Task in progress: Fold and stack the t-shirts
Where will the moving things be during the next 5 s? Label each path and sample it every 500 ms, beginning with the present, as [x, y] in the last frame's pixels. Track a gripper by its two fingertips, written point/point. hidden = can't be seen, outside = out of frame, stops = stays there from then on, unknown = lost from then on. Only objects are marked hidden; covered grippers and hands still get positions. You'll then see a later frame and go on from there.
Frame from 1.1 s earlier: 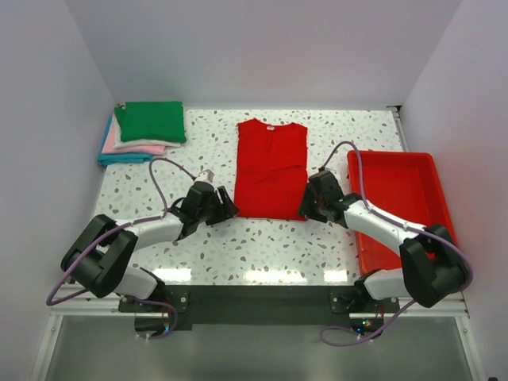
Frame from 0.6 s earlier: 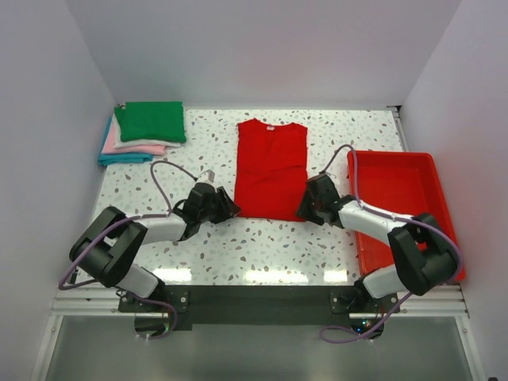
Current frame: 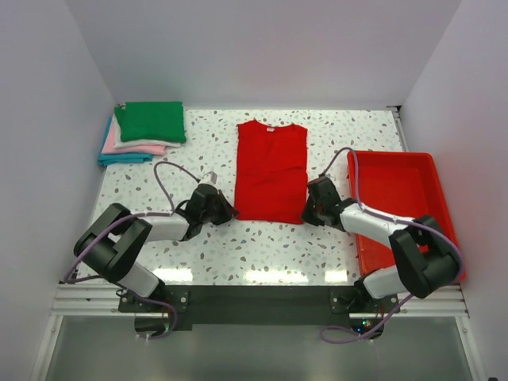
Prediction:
red t-shirt: [271, 173] [266, 203] [266, 193] [267, 180] [267, 175] [267, 175] [271, 173] [271, 173] [271, 173] [271, 173] [262, 166]
robot's left gripper: [237, 213]/[237, 213] [226, 241]/[226, 241] [227, 200]/[227, 200] [234, 149]/[234, 149] [218, 149]/[234, 142] [216, 164]/[232, 159] [219, 168]/[236, 165] [228, 166]/[244, 164] [219, 169]/[233, 164] [232, 167]/[247, 164] [243, 167]/[243, 167]
robot's right gripper: [301, 218]/[301, 218] [303, 247]/[303, 247] [305, 210]/[305, 210] [303, 161]/[303, 161] [302, 151]/[318, 156] [297, 158]/[297, 158] [300, 159]/[300, 159] [297, 158]/[297, 158] [296, 158]/[297, 158] [296, 159]/[297, 159] [291, 155]/[301, 161]

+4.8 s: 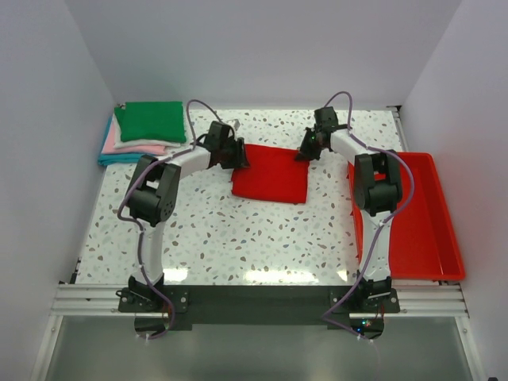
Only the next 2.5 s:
red t-shirt: [271, 173] [249, 155] [202, 129] [190, 116] [169, 116] [164, 117]
robot's left gripper: [240, 166]/[248, 166] [231, 140]/[231, 140] [186, 110]/[186, 110] [175, 94]/[175, 94] [135, 91]/[142, 90] [114, 92]/[134, 82]
robot's right gripper: [296, 159]/[297, 159] [292, 147]/[306, 154] [272, 171]/[287, 174] [271, 178]/[286, 180] [266, 175]/[281, 176] [268, 178]/[284, 179]

